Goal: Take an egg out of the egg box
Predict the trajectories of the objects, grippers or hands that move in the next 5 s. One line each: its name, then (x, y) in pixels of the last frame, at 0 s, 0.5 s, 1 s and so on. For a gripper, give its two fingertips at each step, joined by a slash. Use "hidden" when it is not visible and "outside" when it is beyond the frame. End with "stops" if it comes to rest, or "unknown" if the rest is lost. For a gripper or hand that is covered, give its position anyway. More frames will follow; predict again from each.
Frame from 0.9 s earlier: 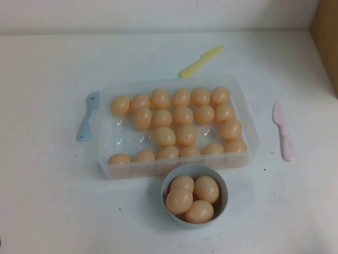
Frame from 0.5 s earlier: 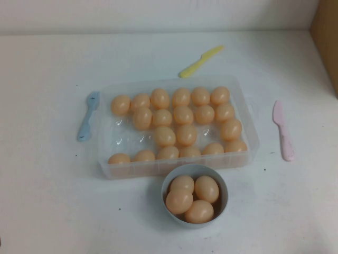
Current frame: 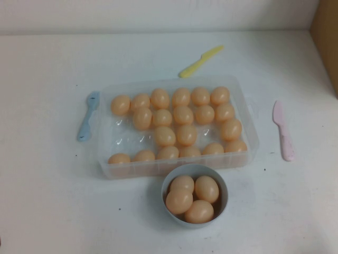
brown egg: (142, 119) (142, 119) (142, 119) (142, 119) (142, 119) (142, 119) (142, 119) (142, 119) (142, 119) (142, 120) (141, 106)
robot's left gripper: outside outside outside outside (33, 181)/(33, 181) (103, 143)/(103, 143) (138, 114)/(142, 117) (128, 109)/(150, 121) (129, 109)/(151, 119) (132, 111)/(152, 120) (135, 113)/(149, 119)

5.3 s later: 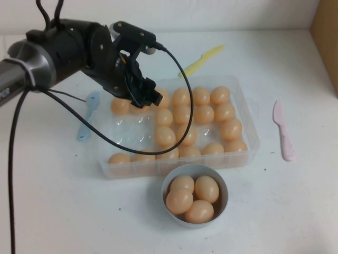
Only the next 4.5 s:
brown egg: (140, 98) (193, 171) (195, 177) (196, 174) stops
robot's left gripper: (135, 92)/(149, 99) (188, 159)/(201, 173) (194, 169)/(206, 183) (194, 159)/(212, 180) (177, 137)/(179, 139) (127, 134)/(127, 134) (109, 191)/(109, 191) (56, 195)/(56, 195) outside outside

